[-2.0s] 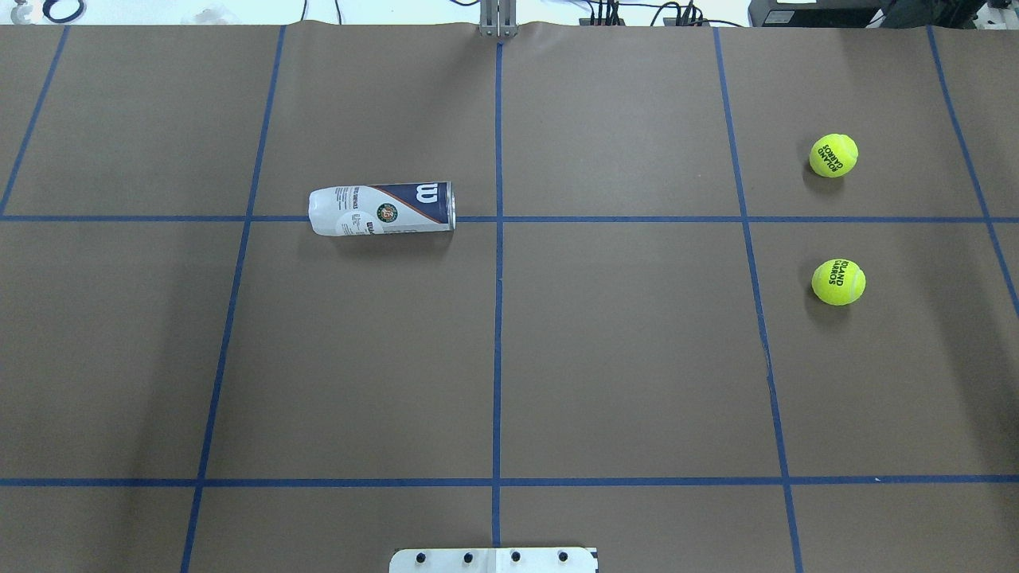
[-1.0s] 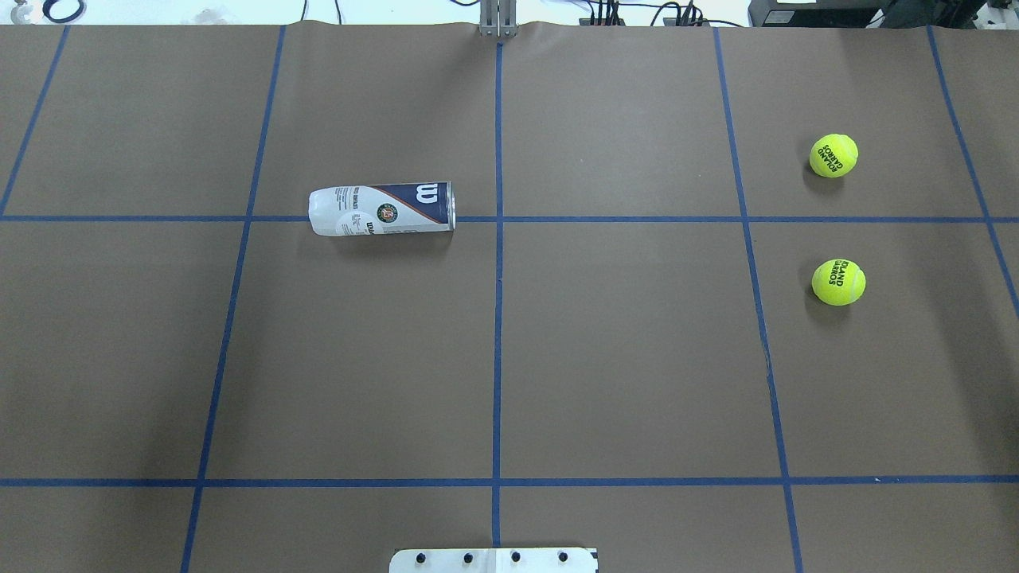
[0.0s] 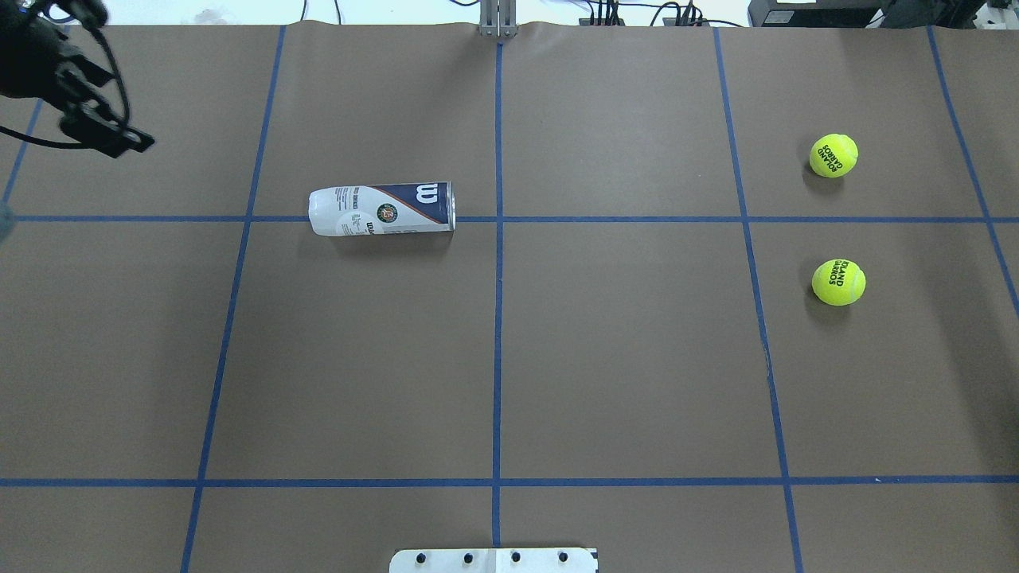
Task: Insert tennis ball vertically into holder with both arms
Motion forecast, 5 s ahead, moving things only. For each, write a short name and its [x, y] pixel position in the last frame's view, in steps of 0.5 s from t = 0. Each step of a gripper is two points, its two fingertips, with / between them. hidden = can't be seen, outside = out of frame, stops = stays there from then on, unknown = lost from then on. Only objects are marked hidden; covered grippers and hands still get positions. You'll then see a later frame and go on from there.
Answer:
robot's left gripper: [109, 89]/[145, 148] [338, 115]/[352, 180] [457, 144]/[463, 208] [459, 166]/[462, 226] [457, 175]/[459, 232] [454, 174]/[456, 230] [451, 170]/[453, 225] [447, 172]/[449, 226] [446, 175]/[448, 229] [452, 169]/[454, 215] [466, 111]/[476, 163]

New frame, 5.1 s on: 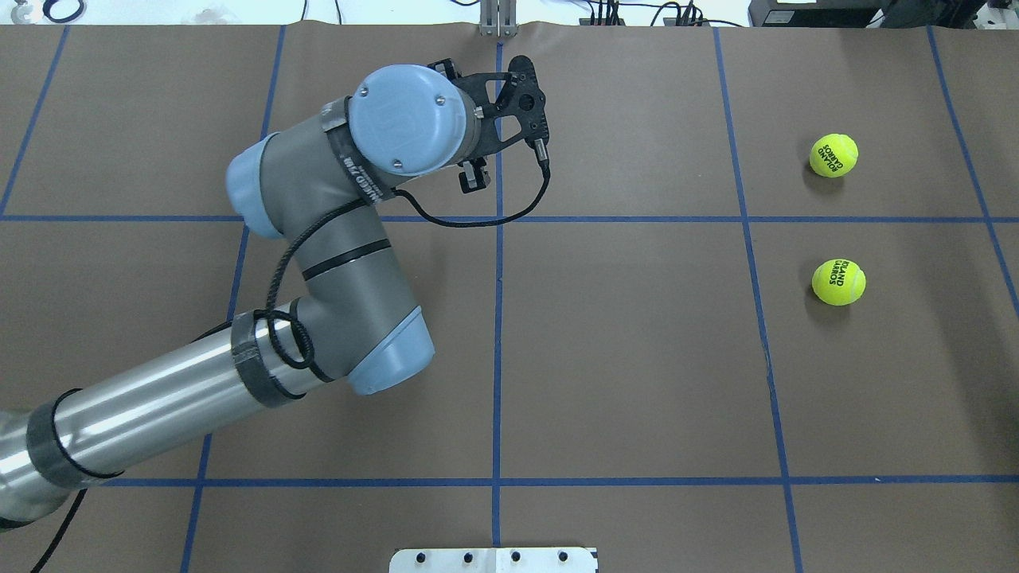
clear tennis ball can: hidden [420, 179] [433, 190] [447, 215] [457, 235] [458, 240] stops
robot's left gripper: [460, 105]/[475, 159] [421, 107]/[465, 148] [400, 122]/[443, 154] [419, 174]/[458, 208] [425, 187]/[464, 223] [433, 190]/[471, 228] [427, 187]/[474, 233] [433, 160]/[485, 211] [347, 159]/[399, 204] [265, 204]/[314, 239] [279, 236]/[326, 265]
robot's right gripper: outside outside outside outside outside outside outside outside outside [961, 229]/outside [876, 255]/[937, 255]

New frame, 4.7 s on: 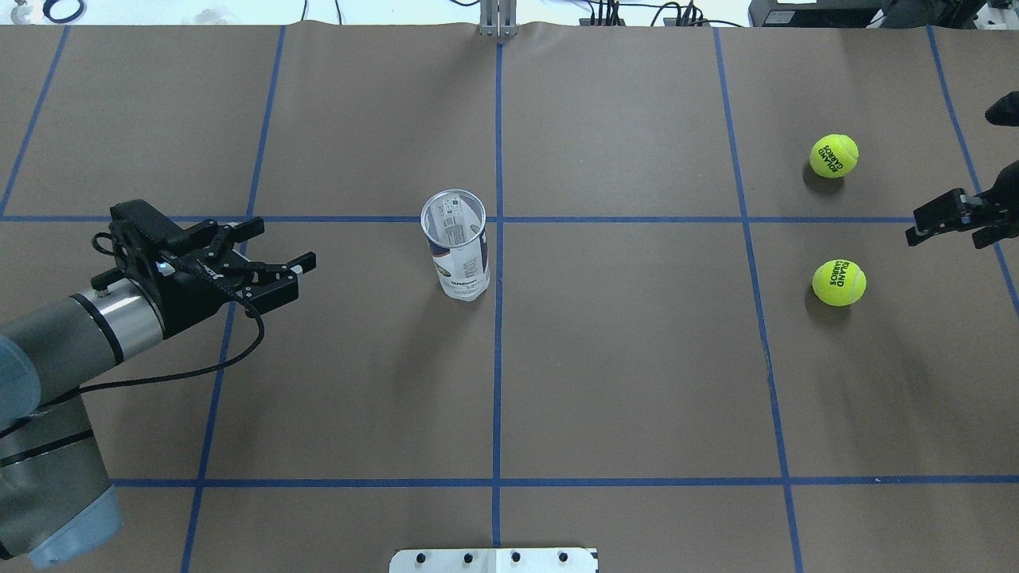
yellow tennis ball: [839, 282] [839, 282] [839, 282] [835, 271] [832, 259] [827, 247] [791, 201] [750, 161] [695, 149] [666, 145] [634, 144]
robot's left gripper: [266, 223]/[314, 256] [284, 237]/[331, 265] [286, 238]/[333, 266] [285, 239]/[332, 267] [286, 239]/[333, 267] [315, 241]/[362, 268] [377, 275]/[422, 304] [427, 280]/[473, 312] [430, 275]/[476, 306] [428, 258]/[475, 288] [436, 251]/[485, 281]
robot's right gripper: [916, 238]/[979, 240] [861, 262]/[921, 261] [829, 273]/[885, 269] [816, 280]/[871, 274] [812, 279]/[851, 275] [806, 244]/[843, 242] [776, 194]/[814, 194] [725, 155]/[767, 158] [666, 142]/[711, 150] [636, 136]/[682, 146] [611, 136]/[659, 145]

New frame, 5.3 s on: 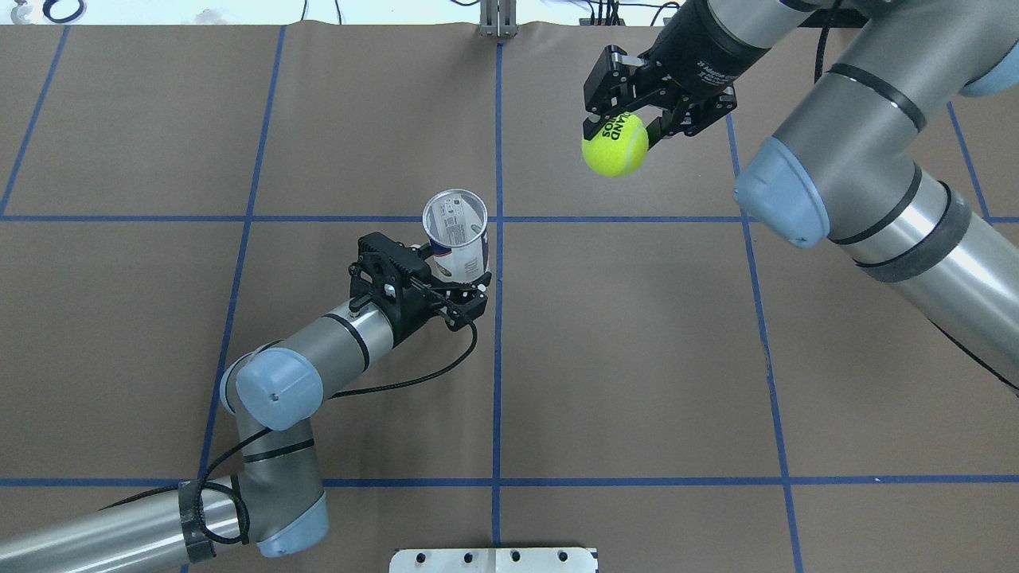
yellow tennis ball: [615, 145] [576, 155] [547, 172] [517, 189] [488, 198] [461, 175] [458, 163] [459, 193] [461, 229] [462, 265] [462, 267]
robot's left gripper: [439, 246]/[488, 276] [449, 240]/[498, 269] [446, 232]/[495, 260] [444, 227]/[491, 253] stops
robot's right gripper: [588, 135]/[636, 146] [545, 146]/[595, 157] [504, 161]/[557, 172] [475, 183]/[529, 193] [461, 190]/[515, 200] [428, 164]/[482, 175] [431, 156]/[484, 166] [434, 157]/[486, 166] [426, 173]/[480, 181] [414, 169]/[488, 180] [413, 160]/[488, 173]

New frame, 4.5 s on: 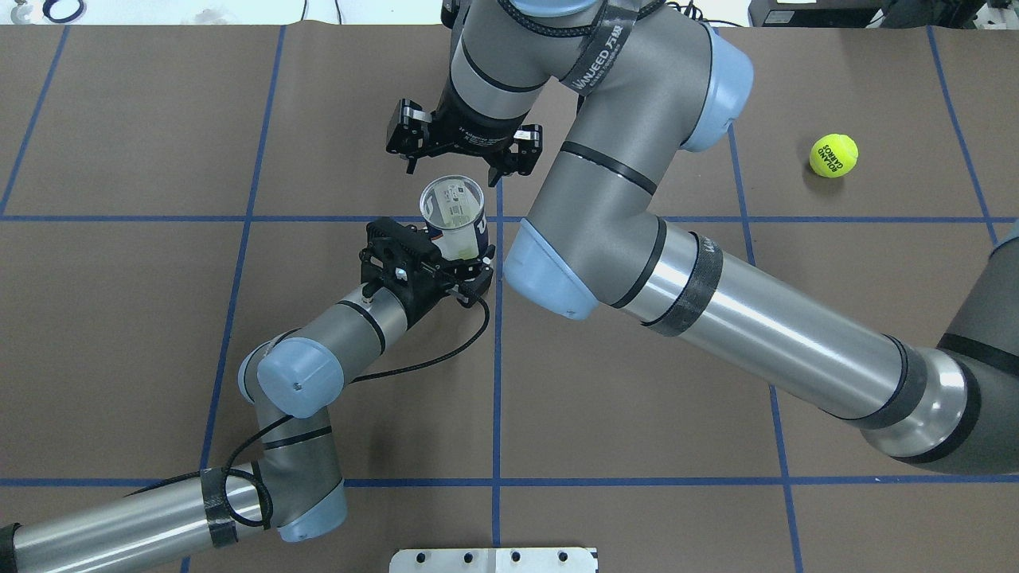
yellow tennis ball: [833, 156] [833, 156] [833, 156] hidden hidden [833, 156] [833, 156] [833, 156] [835, 152] [837, 147] [740, 141]
robot's right gripper: [413, 169]/[487, 180] [414, 159]/[489, 171] [457, 124]/[530, 134] [535, 95]/[604, 96] [665, 83]/[728, 72] [788, 113]/[846, 92] [823, 140]/[877, 118] [822, 149]/[872, 125] [807, 160]/[855, 137] [817, 153]/[850, 136] [771, 78]/[808, 69]

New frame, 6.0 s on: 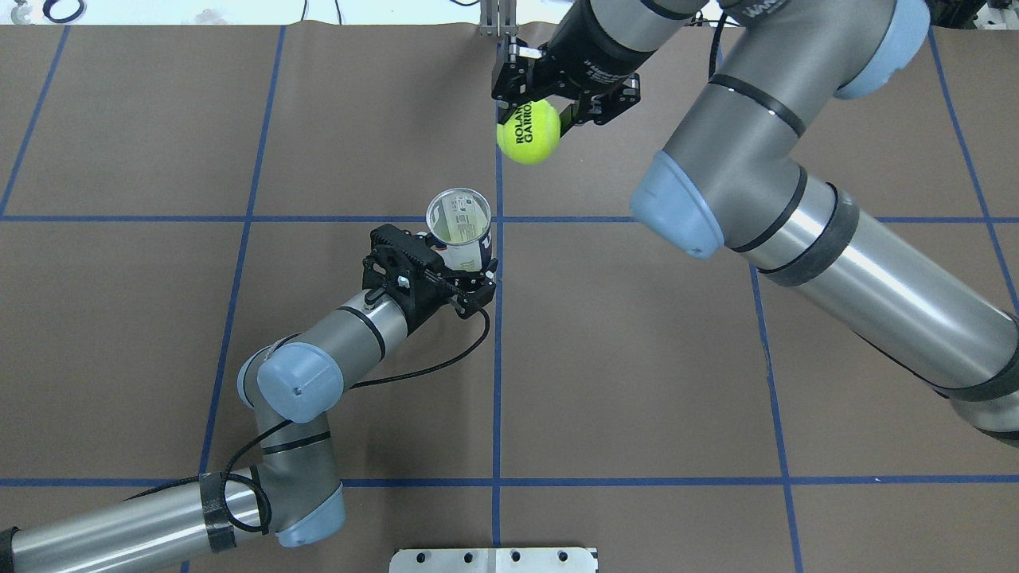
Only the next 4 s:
yellow tennis ball: [529, 131] [473, 174] [455, 211] [459, 239] [463, 240] [460, 247] [456, 254] stops
robot's left gripper: [444, 233]/[493, 262] [444, 233]/[494, 263] [443, 234]/[492, 263] [442, 234]/[491, 264] [440, 235]/[489, 265] [405, 259]/[452, 292] [398, 314]/[443, 353] [341, 345]/[383, 390] [245, 267]/[292, 304]
robot's right gripper: [500, 121]/[549, 132] [434, 180]/[485, 188] [426, 193]/[479, 200] [410, 176]/[485, 186] [413, 160]/[489, 172] [425, 140]/[502, 155] [436, 131]/[514, 148] [503, 97]/[577, 117] [690, 85]/[753, 90]

